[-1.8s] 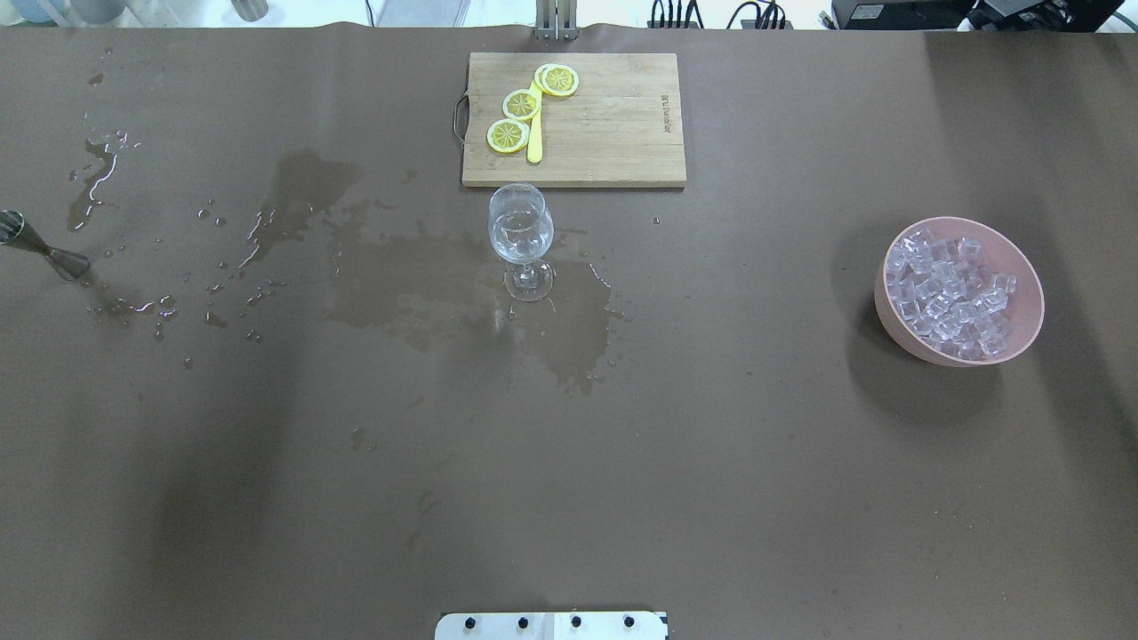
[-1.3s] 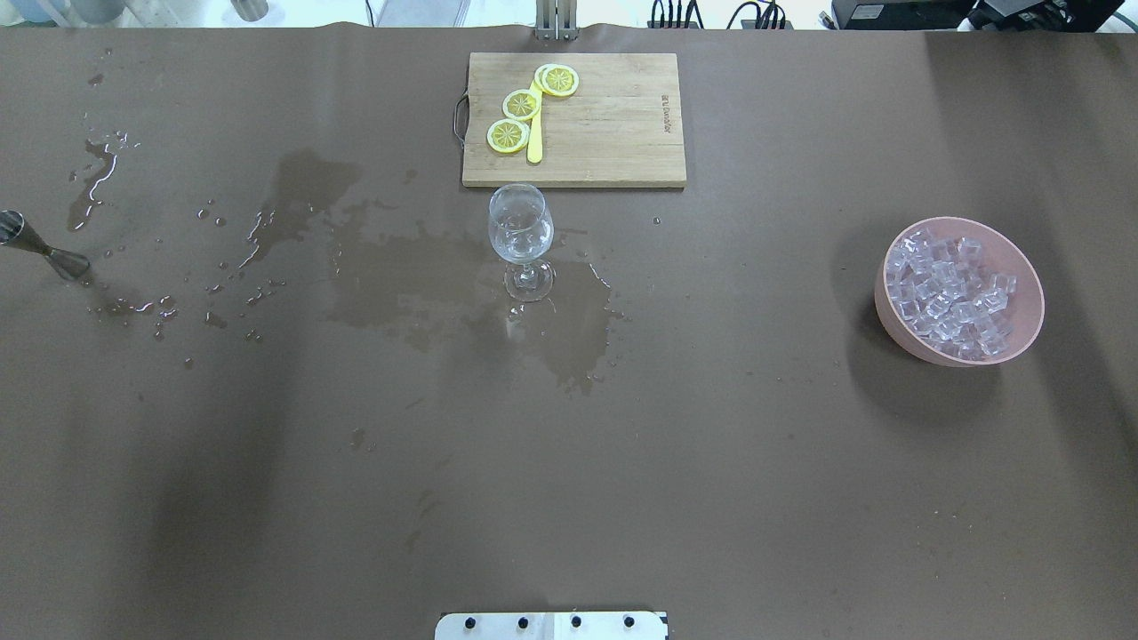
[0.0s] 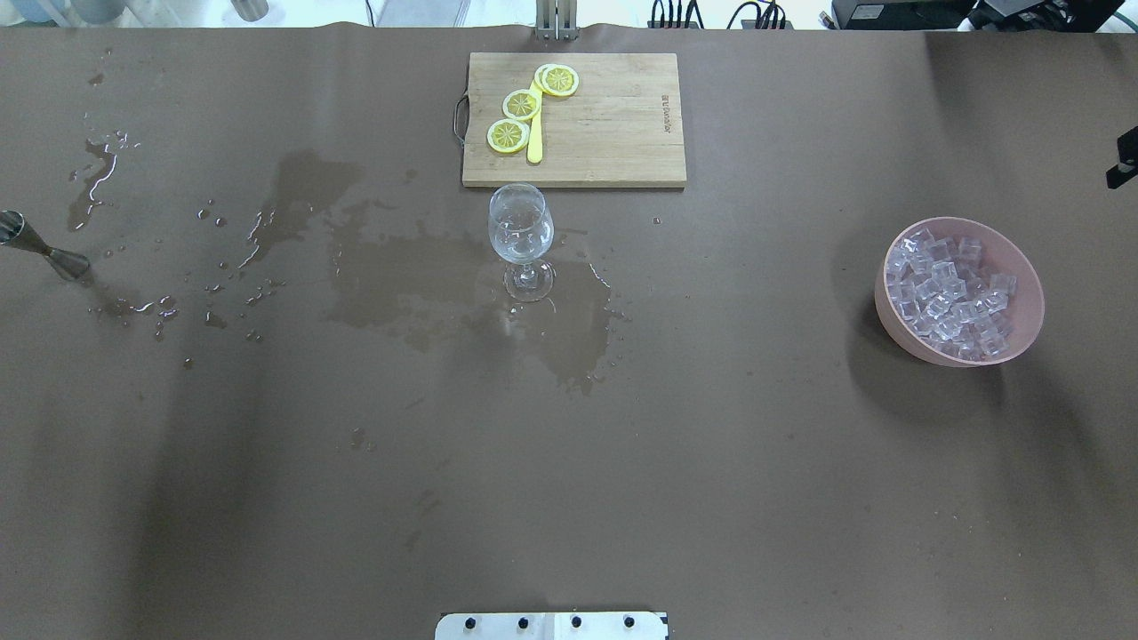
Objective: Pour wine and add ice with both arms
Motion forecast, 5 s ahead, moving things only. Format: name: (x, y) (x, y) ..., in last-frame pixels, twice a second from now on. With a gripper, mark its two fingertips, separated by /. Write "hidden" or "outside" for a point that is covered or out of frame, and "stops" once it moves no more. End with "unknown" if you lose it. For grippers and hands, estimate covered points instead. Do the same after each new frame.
robot's left gripper: outside outside outside outside outside outside/(45, 289) (1, 263)/(62, 272) (3, 255)/(63, 263) (1, 255)/(61, 264) (28, 257)/(87, 267) (18, 250)/(81, 259)
robot's right gripper: (1109, 183)/outside (982, 203)/(1058, 212) (950, 230)/(1023, 235) (947, 256)/(1017, 262) (941, 284)/(1010, 291) (937, 309)/(1000, 314) (939, 315)/(1001, 319) (933, 320)/(995, 323) (936, 325)/(986, 327) (946, 322)/(982, 324) (951, 320)/(976, 321)

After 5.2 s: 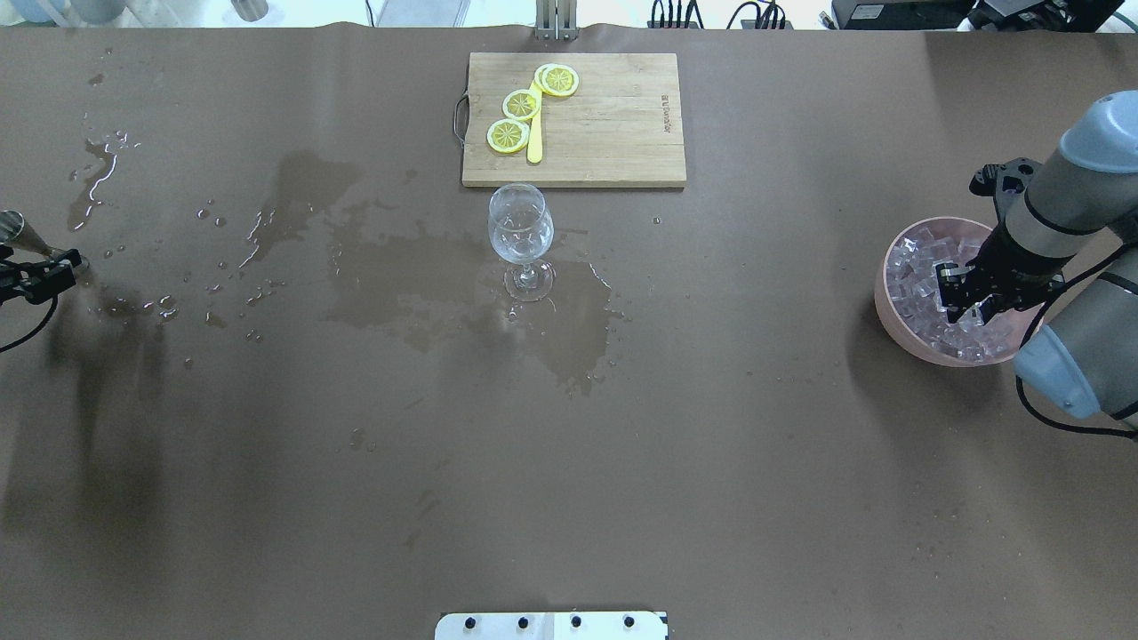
steel jigger: (44, 247) (44, 247) (44, 247) (43, 245) (46, 244) (49, 242) (84, 225) (149, 171) (248, 146) (325, 140) (373, 140)
clear ice cube: (969, 316) (980, 303) (993, 284) (1005, 263) (1015, 234) (1026, 206) (1038, 189) (1048, 181) (1065, 168) (1074, 161) (1074, 159)
robot's left gripper: (17, 246)/(79, 255) (26, 243)/(84, 251) (36, 242)/(81, 248) (45, 242)/(76, 246) (49, 242)/(73, 245) (56, 242)/(71, 244) (92, 223)/(106, 225) (164, 172)/(178, 174) (255, 132)/(268, 132) (367, 155)/(380, 155) (405, 148)/(420, 152)
robot's right gripper: (952, 317)/(977, 319) (962, 305)/(987, 307) (975, 282)/(1001, 285) (984, 260)/(1010, 263) (993, 219)/(1019, 223) (1003, 199)/(1029, 203) (1016, 188)/(1043, 191) (1024, 180)/(1052, 184) (1045, 165)/(1074, 168) (1055, 157)/(1084, 161) (1054, 156)/(1083, 160)

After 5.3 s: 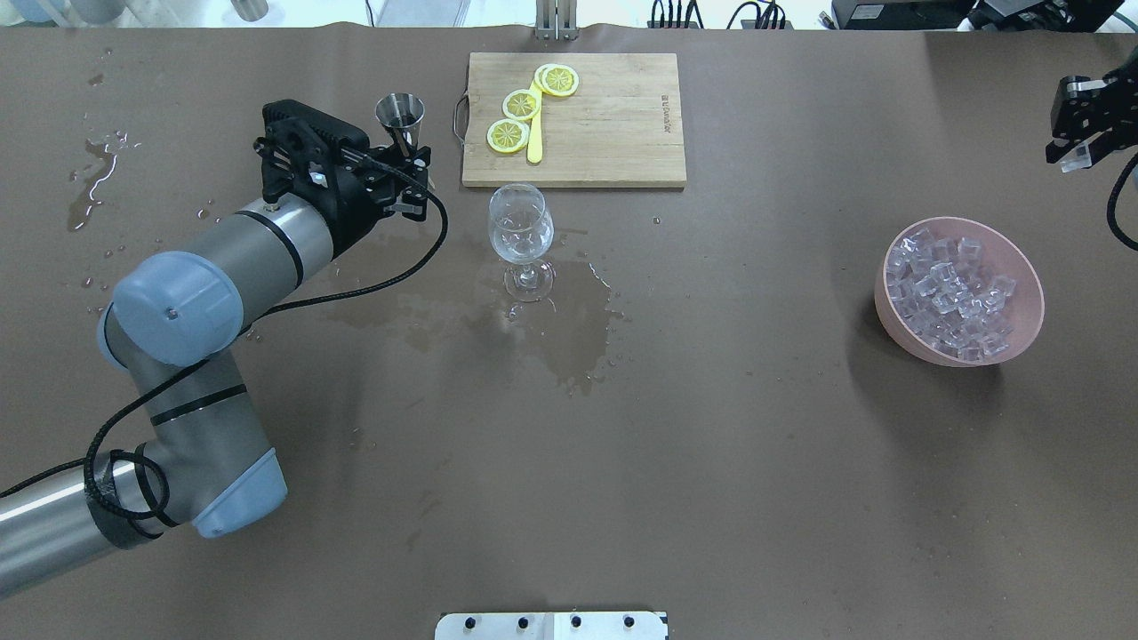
steel jigger: (405, 140) (443, 147) (447, 149) (446, 151) (445, 151) (448, 151) (454, 155) (460, 162) (458, 154) (453, 149) (449, 146)
clear ice cube: (1074, 158) (1072, 158) (1071, 157) (1069, 157) (1069, 155) (1069, 155) (1067, 155) (1062, 156) (1048, 159) (1038, 156) (1029, 152)
robot's left gripper: (415, 147)/(431, 154) (448, 153)/(463, 164) (450, 153)/(464, 166) (442, 147)/(454, 162) (442, 146)/(453, 161) (440, 140)/(450, 156) (445, 145)/(454, 161) (450, 151)/(459, 167) (450, 140)/(457, 156) (450, 131)/(456, 148) (442, 126)/(446, 142)
robot's right gripper: (1051, 157)/(1080, 160) (1049, 156)/(1078, 159) (1050, 156)/(1079, 160) (1047, 154)/(1076, 158) (1045, 154)/(1074, 158) (1046, 152)/(1075, 156) (1044, 151)/(1073, 156) (1037, 153)/(1067, 158) (1024, 158)/(1053, 163) (1016, 156)/(1044, 162) (1007, 150)/(1036, 155)

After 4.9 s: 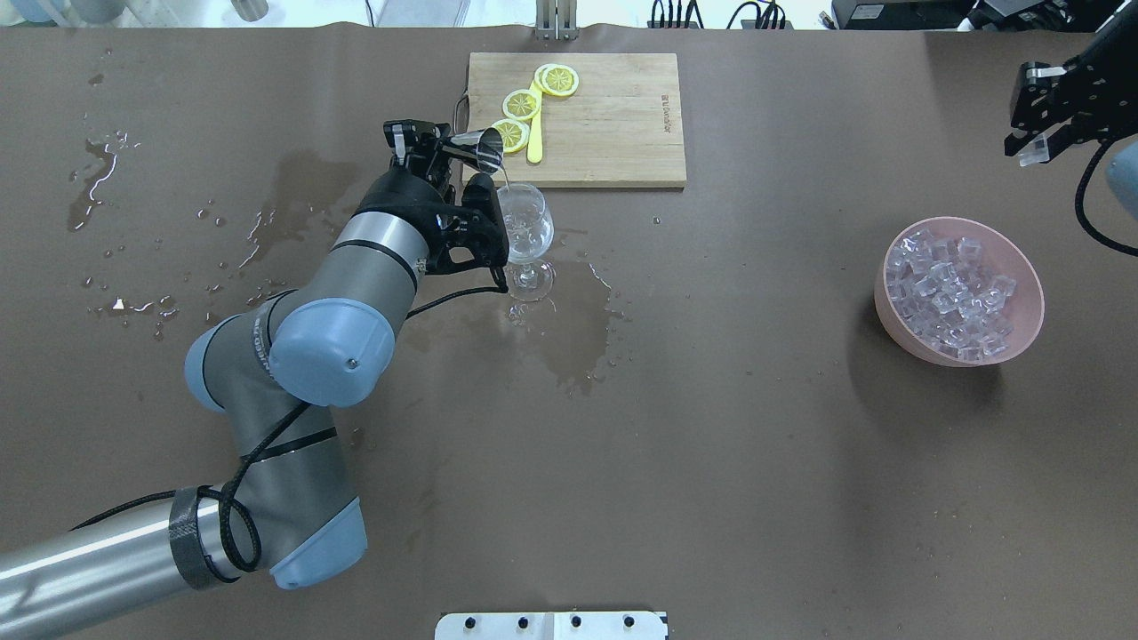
steel jigger: (450, 146) (447, 146) (450, 144) (456, 143) (467, 140) (433, 129) (353, 113) (273, 97) (156, 115) (64, 162) (34, 191)
clear ice cube: (1031, 153) (1014, 149) (982, 145) (942, 134) (898, 113) (875, 101) hidden hidden hidden hidden hidden
robot's left gripper: (444, 127)/(448, 144) (441, 125)/(444, 142) (447, 125)/(448, 142) (458, 122)/(456, 138) (465, 119)/(465, 136) (462, 114)/(469, 131) (381, 103)/(393, 119) (274, 95)/(289, 107) (155, 112)/(171, 120) (73, 163)/(88, 169) (42, 187)/(57, 193)
robot's right gripper: (1008, 150)/(1037, 155) (990, 147)/(1019, 152) (963, 144)/(992, 149) (916, 136)/(945, 139) (875, 114)/(904, 118) (827, 87)/(855, 90) (740, 74)/(768, 76) (632, 95)/(660, 95) (545, 117)/(573, 115) (515, 147)/(542, 144) (509, 165)/(536, 162)

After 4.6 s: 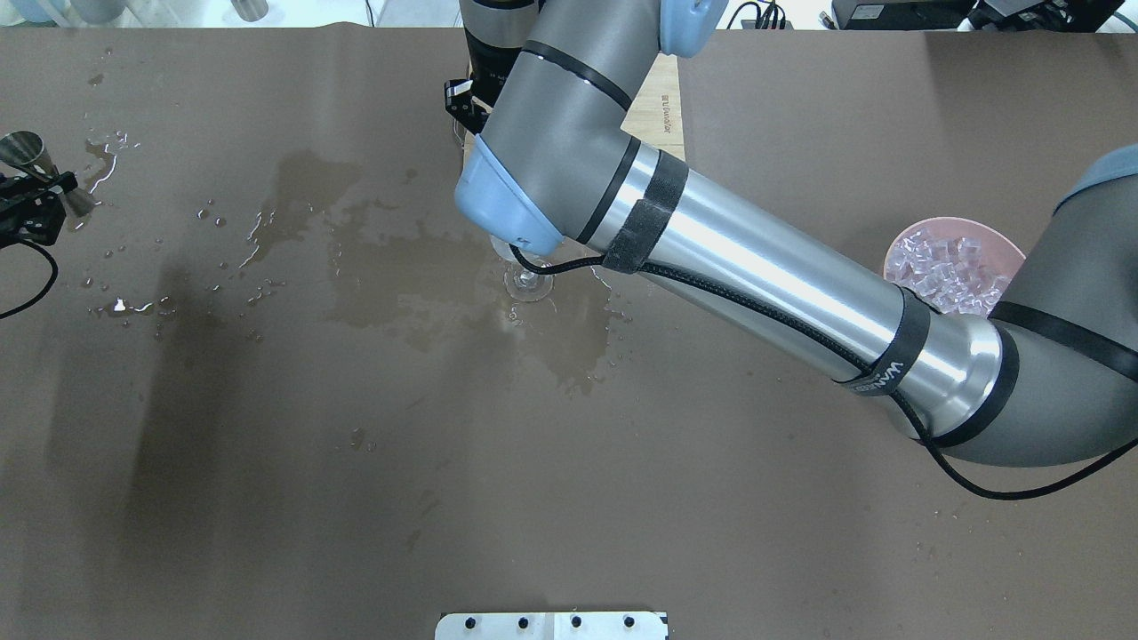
steel jigger: (48, 174) (32, 197) (32, 217) (48, 235) (55, 244) (60, 245) (54, 253) stops
robot's left gripper: (61, 171)/(75, 177) (39, 194)/(53, 199) (46, 215)/(60, 220) (62, 235)/(75, 239) (67, 241)/(80, 245) (68, 240)/(83, 245) (57, 237)/(91, 249) (35, 252)/(88, 272) outside/(22, 295) outside outside
robot's right gripper: (512, 153)/(540, 150) (509, 171)/(536, 168) (500, 189)/(527, 186) (503, 194)/(530, 191) (493, 192)/(538, 186) (498, 153)/(569, 148) (651, 88)/(726, 85) (887, 72)/(962, 61) (1099, 128)/outside outside outside

